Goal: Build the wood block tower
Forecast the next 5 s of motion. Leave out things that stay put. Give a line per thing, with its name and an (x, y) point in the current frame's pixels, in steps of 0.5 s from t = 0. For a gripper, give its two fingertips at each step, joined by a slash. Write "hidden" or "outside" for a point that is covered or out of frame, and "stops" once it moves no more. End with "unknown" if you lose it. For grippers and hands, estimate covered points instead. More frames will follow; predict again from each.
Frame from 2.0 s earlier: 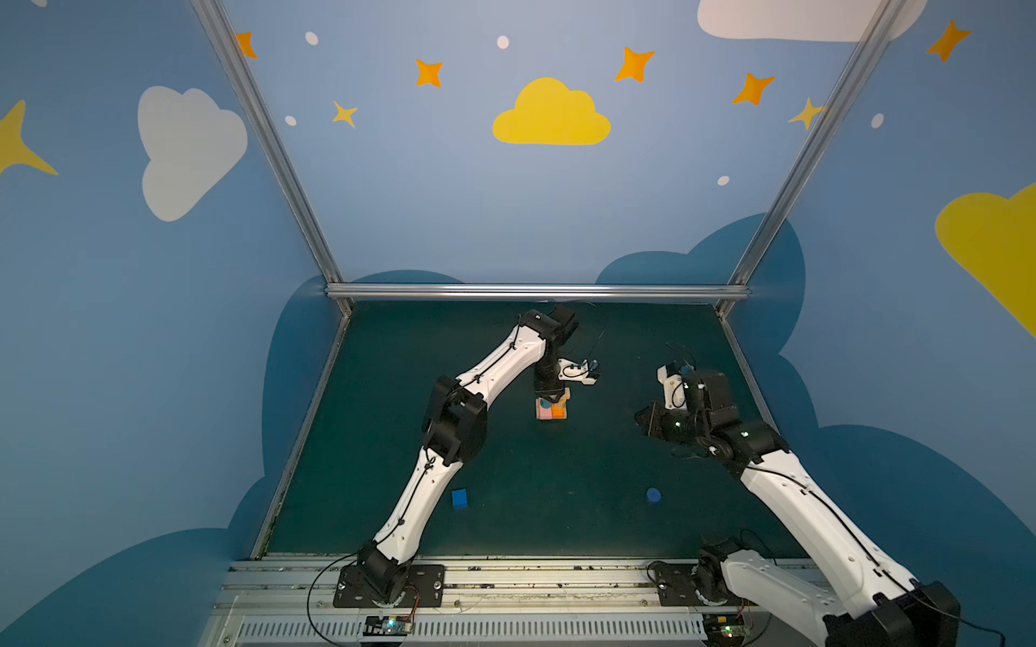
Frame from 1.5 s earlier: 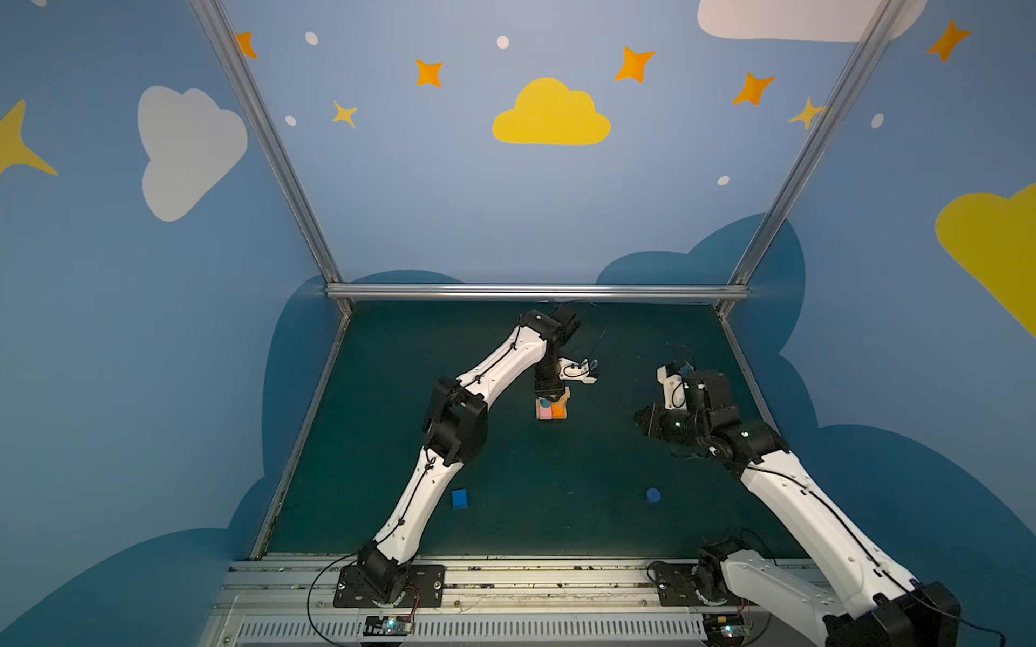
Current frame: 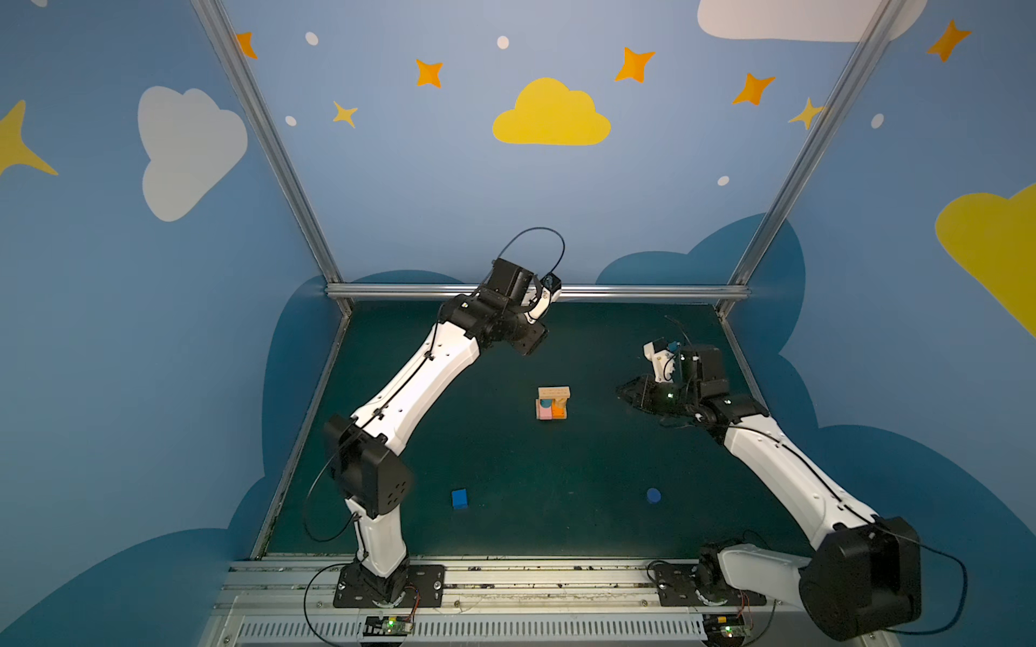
left gripper: (528, 349)/(539, 340) (508, 372)/(520, 357) (495, 385)/(505, 367) stops
right gripper: (618, 396)/(617, 387) (607, 388)/(607, 378) (584, 391)/(584, 382) (578, 393)/(576, 382) (573, 395)/(568, 383) (567, 396)/(560, 383) (565, 395)/(558, 384) (564, 395)/(555, 385) (563, 395)/(554, 385) (565, 393)/(557, 384) (575, 387)/(572, 380)

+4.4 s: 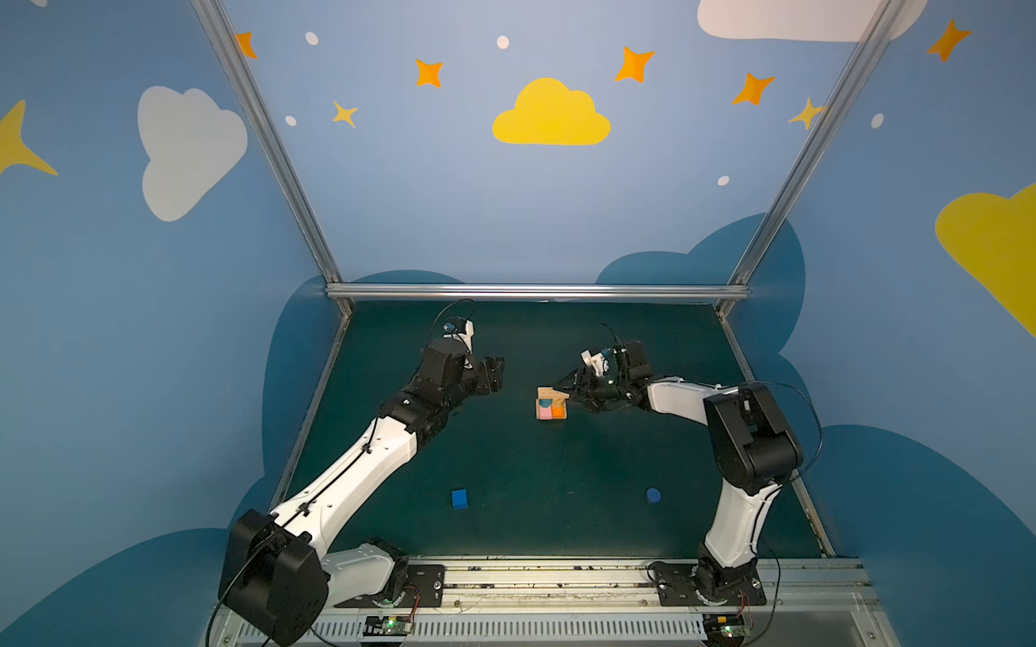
left gripper: (492, 388)/(502, 370) (491, 390)/(501, 372) (490, 392)/(500, 374) (489, 393)/(499, 375) (489, 393)/(498, 375) (488, 393)/(498, 375) (487, 394)/(496, 376) (485, 395)/(495, 377) (480, 395)/(490, 381) (468, 430)/(483, 421) (456, 474)/(476, 467)
right gripper: (563, 395)/(554, 385) (573, 389)/(569, 381) (582, 385)/(580, 379) (583, 385)/(582, 380) (572, 386)/(571, 382) (569, 386)/(567, 381) (567, 385)/(565, 380) (571, 383)/(569, 378) (593, 380)/(592, 375) (604, 394)/(603, 389) (613, 406)/(611, 400)

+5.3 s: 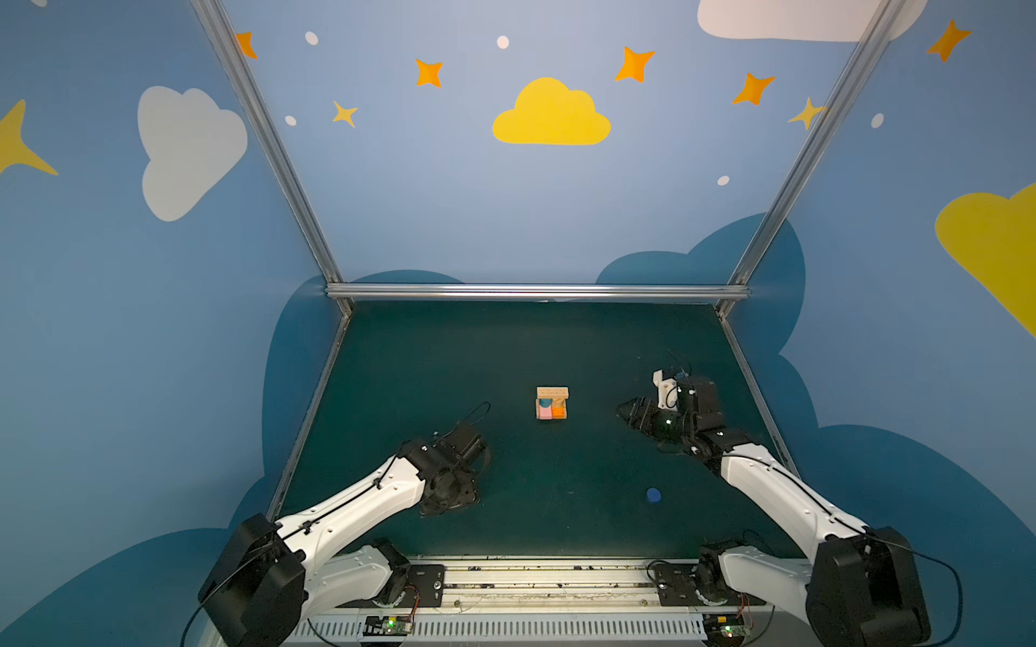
left gripper: (448, 500)/(471, 495) (447, 502)/(470, 498) (449, 501)/(471, 499) (451, 500)/(470, 500) (452, 500)/(469, 500) (452, 500)/(468, 500) (455, 494)/(471, 494) (470, 466)/(486, 466) (490, 435)/(506, 435) (526, 399)/(542, 399) (544, 383)/(562, 383)

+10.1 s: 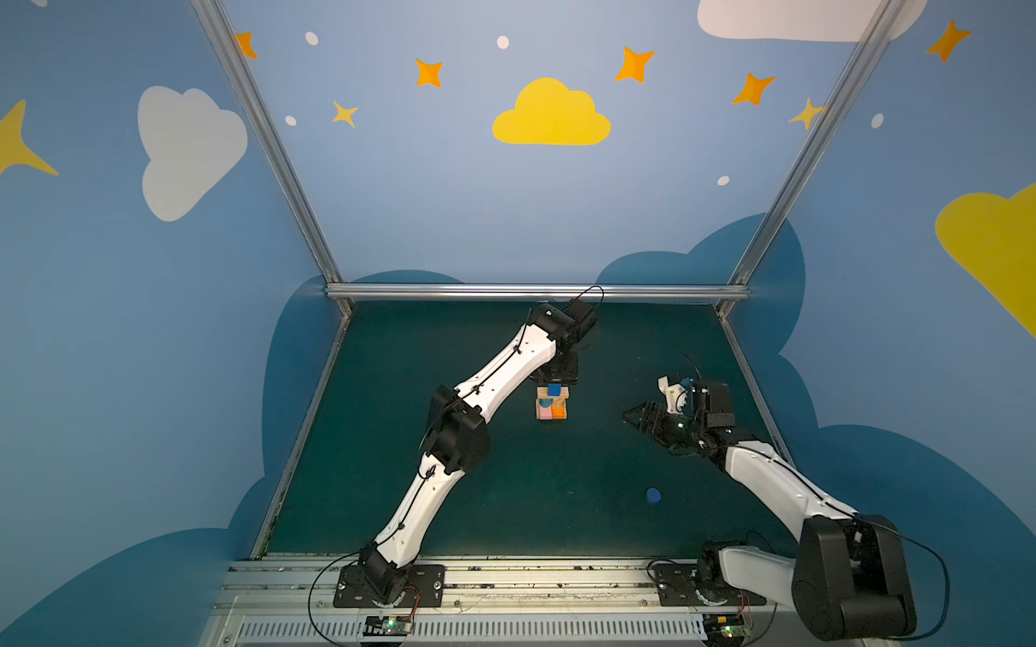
left gripper: (541, 382)/(567, 382) (515, 361)/(539, 361) (498, 376)/(520, 372) (479, 391)/(499, 383) stops
right gripper: (625, 419)/(623, 412) (631, 424)/(630, 416) (612, 423)/(611, 414) (591, 422)/(591, 412) (619, 453)/(613, 442) (647, 483)/(634, 471) (664, 501)/(646, 490) (664, 500)/(643, 493) (663, 499)/(644, 493) (661, 497)/(645, 493) (658, 487)/(643, 484)

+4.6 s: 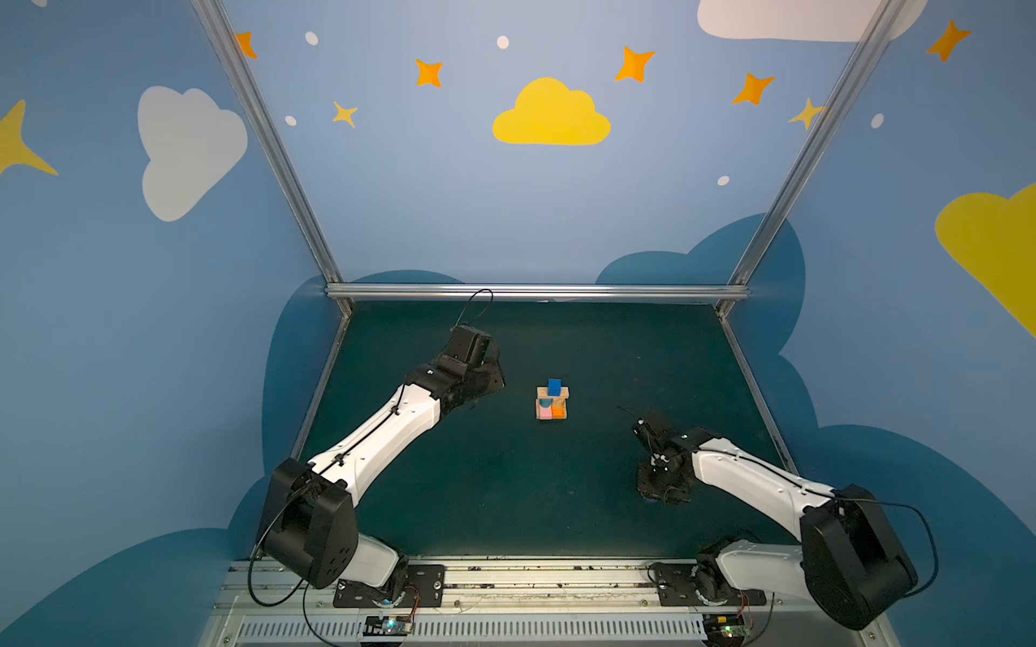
dark blue cylinder: (654, 495) hidden hidden hidden hidden hidden hidden (555, 380) stops
left gripper: (481, 393)/(500, 385) (481, 393)/(500, 385) (477, 392)/(496, 384) (472, 391)/(491, 383) (468, 390)/(487, 382) (465, 390)/(485, 382) stops
right gripper: (660, 497)/(646, 493) (657, 482)/(642, 479) (634, 437)/(619, 435) (604, 400)/(590, 400) (576, 377)/(563, 378) (568, 377)/(555, 378) stops

